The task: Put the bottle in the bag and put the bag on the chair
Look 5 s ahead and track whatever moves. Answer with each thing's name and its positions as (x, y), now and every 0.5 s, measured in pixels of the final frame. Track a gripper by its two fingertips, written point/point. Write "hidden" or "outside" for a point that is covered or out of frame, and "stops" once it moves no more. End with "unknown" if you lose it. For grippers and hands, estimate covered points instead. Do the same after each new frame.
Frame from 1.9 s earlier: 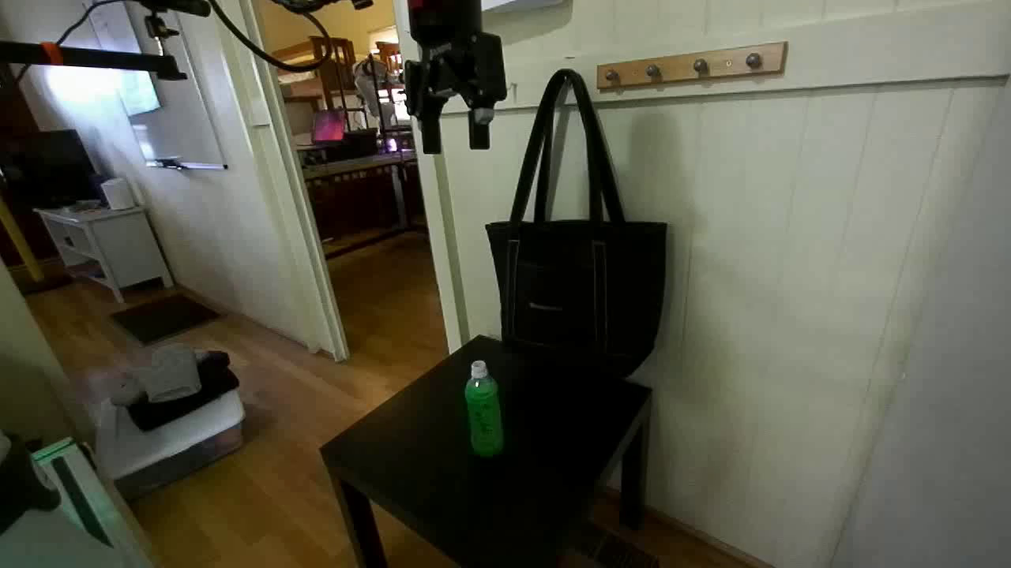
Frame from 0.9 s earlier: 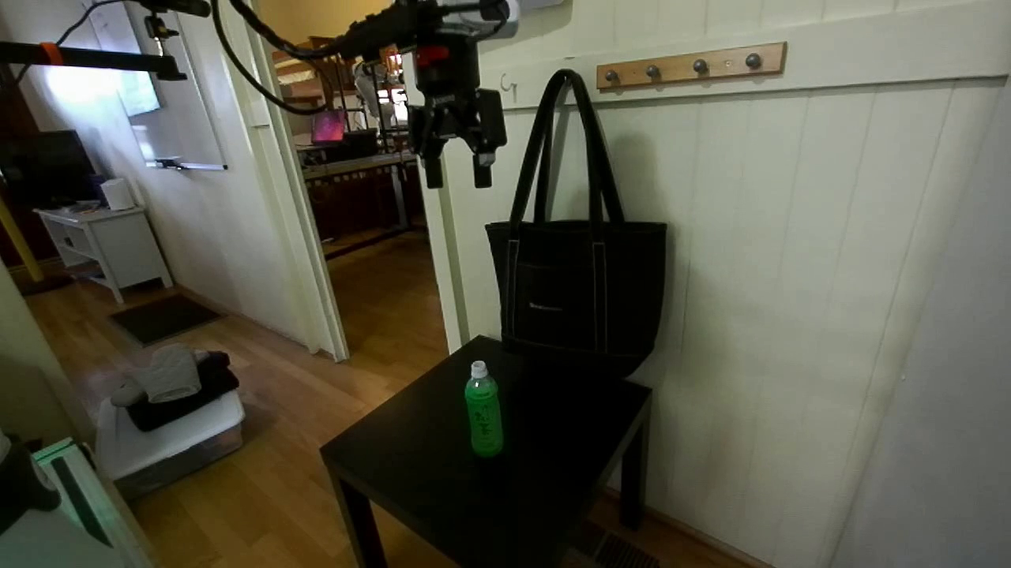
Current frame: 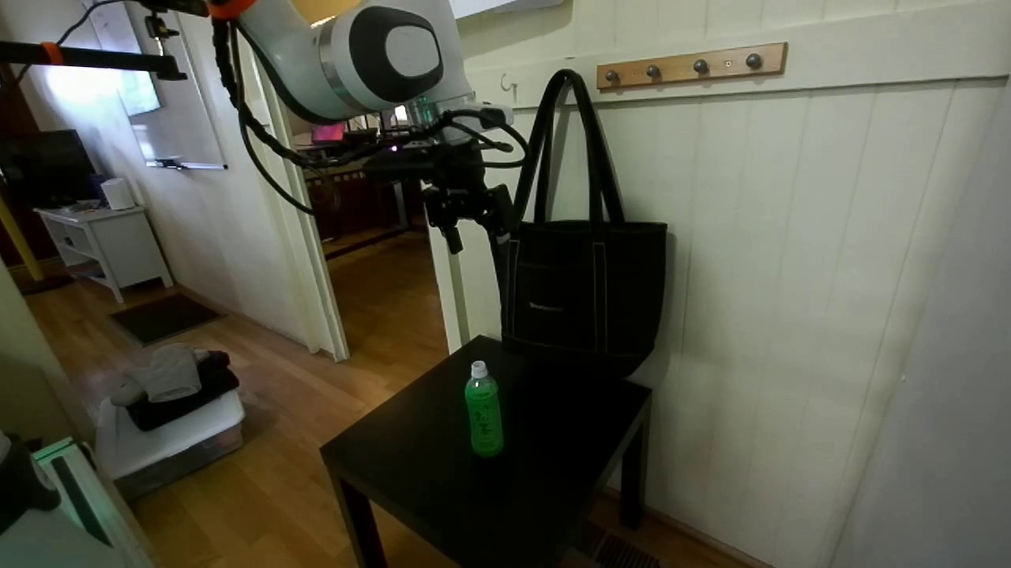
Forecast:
gripper: (502, 256)/(459, 252) (494, 282)/(451, 274) (492, 335)/(451, 325) (497, 352)/(458, 342) (498, 353)/(459, 343) (491, 367)/(453, 356) (498, 371)/(460, 361) (499, 372)/(468, 365) (495, 374)/(476, 370) (501, 373)/(474, 367) (499, 373)/(468, 365)

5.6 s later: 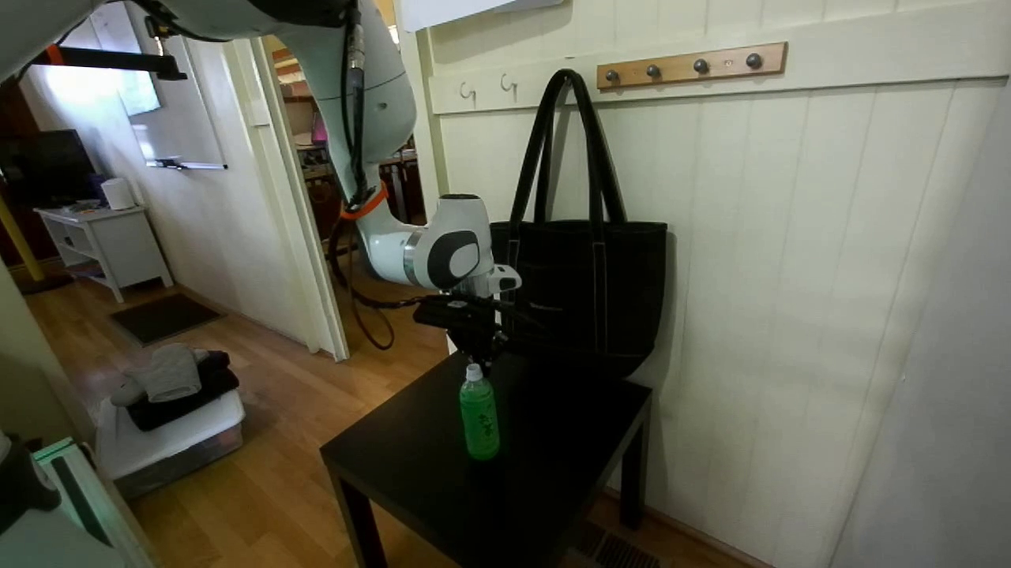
green bottle: (479, 415) (479, 415) (478, 415) (477, 415) (479, 416) (480, 415) (483, 400) (482, 369) (488, 320) (509, 269) (528, 233)
gripper: (487, 372)/(480, 370) (490, 371)/(479, 369) (490, 374)/(457, 366) (480, 380)/(462, 376) (486, 381)/(460, 374) (482, 380)/(464, 377) (484, 376)/(469, 374) (482, 332)/(466, 332) (486, 276)/(469, 279) (502, 222)/(485, 228) (520, 187)/(503, 195)

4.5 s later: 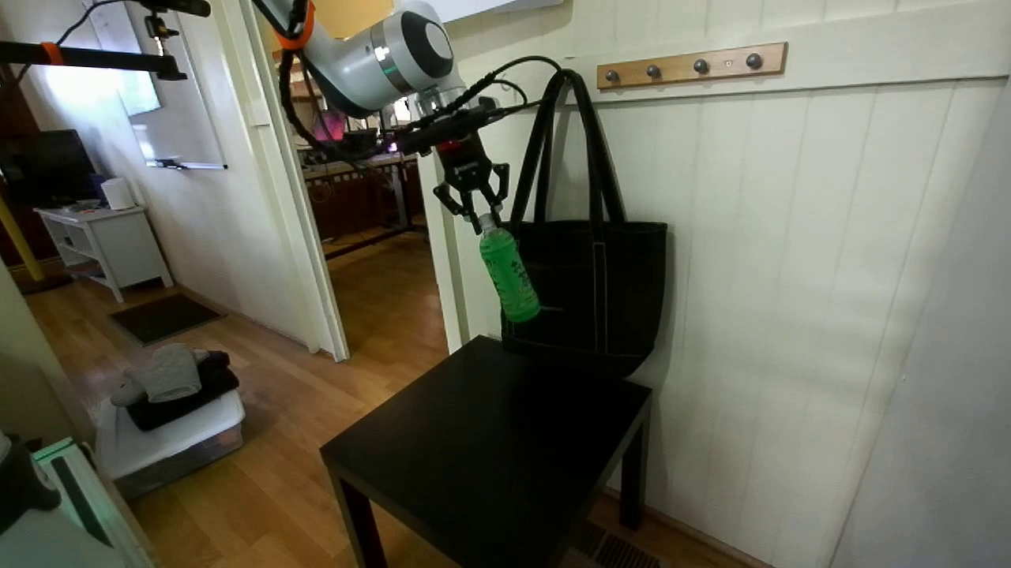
green bottle: (507, 271) (528, 233) (531, 229) (536, 204) (536, 214) (537, 222) (535, 233) (535, 242) (536, 246) stops
gripper: (500, 225)/(483, 231) (519, 188)/(503, 196) (521, 184)/(504, 193) (525, 162)/(509, 171) (529, 175)/(514, 183) (533, 184)/(518, 192) (535, 198)/(520, 205) (538, 214)/(524, 220) (544, 217)/(528, 223) (549, 211)/(519, 223) (551, 206)/(514, 221)

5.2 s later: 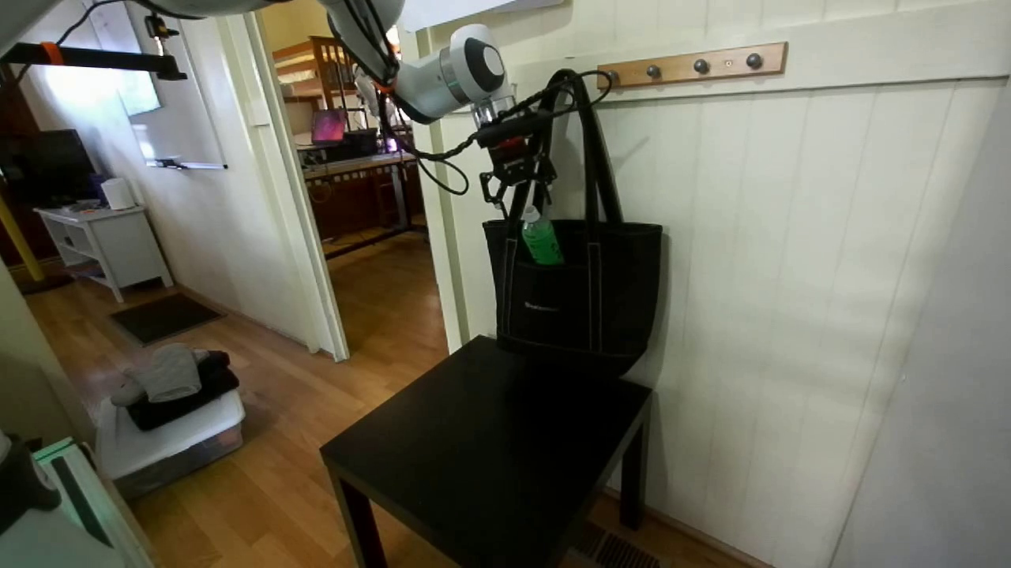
green bottle: (542, 248) (546, 248) (550, 249) (555, 249) (556, 250) (558, 252) (558, 257) (558, 263) stops
gripper: (550, 203)/(511, 218) (548, 207)/(508, 219) (540, 217)/(521, 222) (544, 213)/(532, 216) (545, 217)/(532, 219) (556, 223)/(542, 225) (560, 215)/(548, 218) (556, 226)/(545, 229) (545, 208)/(517, 215) (553, 189)/(515, 200) (554, 186)/(516, 197)

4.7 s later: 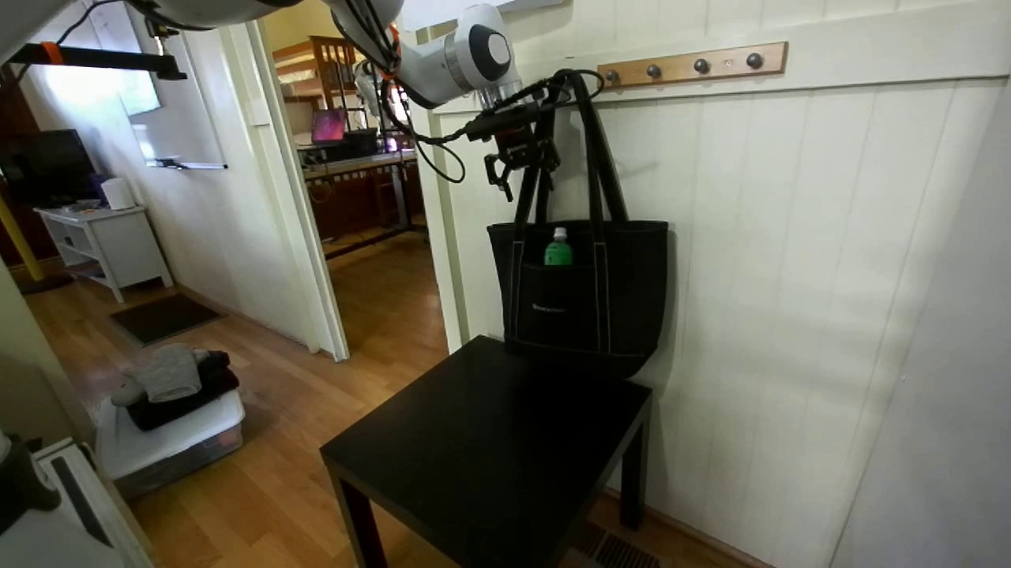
green bottle: (558, 267) (558, 267) (558, 267) (558, 267) (558, 267) (558, 267) (564, 265) (572, 264) stops
gripper: (553, 189)/(515, 200) (556, 179)/(519, 190) (555, 163)/(521, 173) (562, 149)/(529, 160) (562, 141)/(534, 152) (558, 139)/(549, 143) (557, 134)/(555, 135) (564, 119)/(562, 120) (570, 106)/(569, 107) (567, 103)/(565, 104) (566, 95)/(564, 95)

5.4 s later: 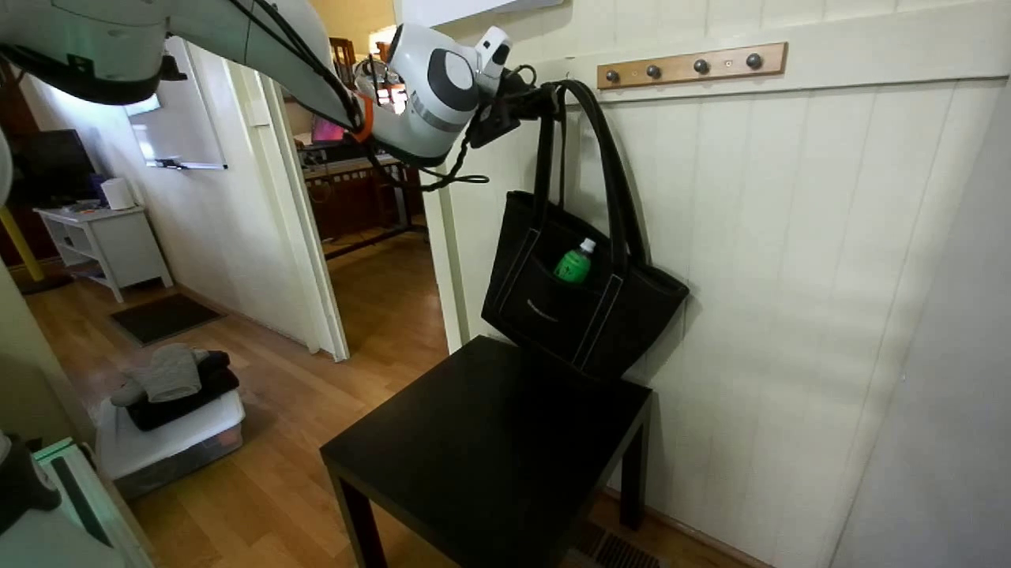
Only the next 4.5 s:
green bottle: (567, 276) (551, 292) (546, 300) (541, 306) (531, 311) stops
black tote bag: (578, 276) (568, 292) (562, 298) (556, 302) (546, 306) stops
gripper: (563, 115)/(561, 116) (554, 139)/(553, 139) (546, 156)/(545, 157) (545, 165)/(544, 166) (551, 165)/(541, 172) (554, 156)/(528, 172) (545, 164)/(515, 175) (526, 174)/(495, 182) (507, 183)/(474, 190) (505, 193)/(473, 201)

